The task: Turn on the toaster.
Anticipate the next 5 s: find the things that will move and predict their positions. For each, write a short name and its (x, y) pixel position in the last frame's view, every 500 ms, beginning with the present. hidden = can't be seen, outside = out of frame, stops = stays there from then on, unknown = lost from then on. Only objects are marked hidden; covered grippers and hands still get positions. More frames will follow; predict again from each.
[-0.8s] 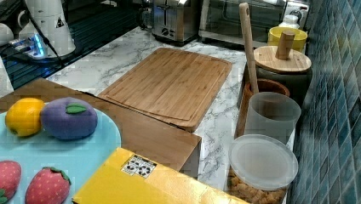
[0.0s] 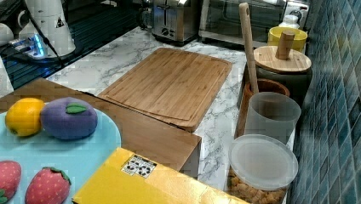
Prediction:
toaster lever: (163, 7) (163, 7) (163, 7) (163, 7) (163, 7) (163, 7) (163, 7) (163, 7) (163, 7) (163, 10) (163, 15)

